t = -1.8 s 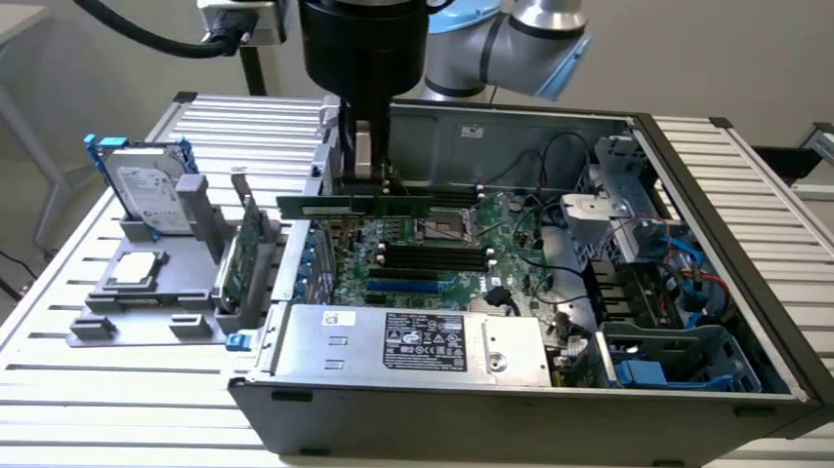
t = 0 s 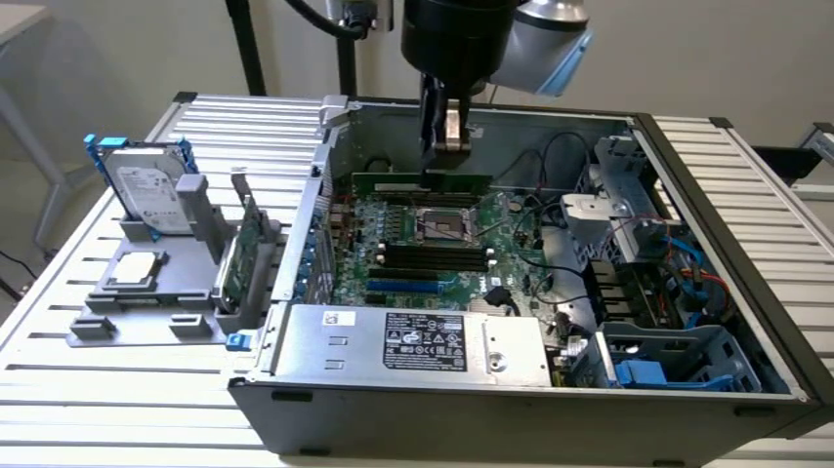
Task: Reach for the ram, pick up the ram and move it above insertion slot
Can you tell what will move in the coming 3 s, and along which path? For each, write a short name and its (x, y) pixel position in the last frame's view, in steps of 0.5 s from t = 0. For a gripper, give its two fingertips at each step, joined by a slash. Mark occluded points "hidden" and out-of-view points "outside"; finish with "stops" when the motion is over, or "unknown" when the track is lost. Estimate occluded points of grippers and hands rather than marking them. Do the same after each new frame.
green RAM stick: (422, 185) (428, 175) (432, 169) (435, 165) (437, 163) stops
gripper: (439, 186)/(439, 189) (445, 176)/(445, 178) (448, 168)/(448, 171) (451, 164)/(451, 166) (453, 162)/(454, 164) stops

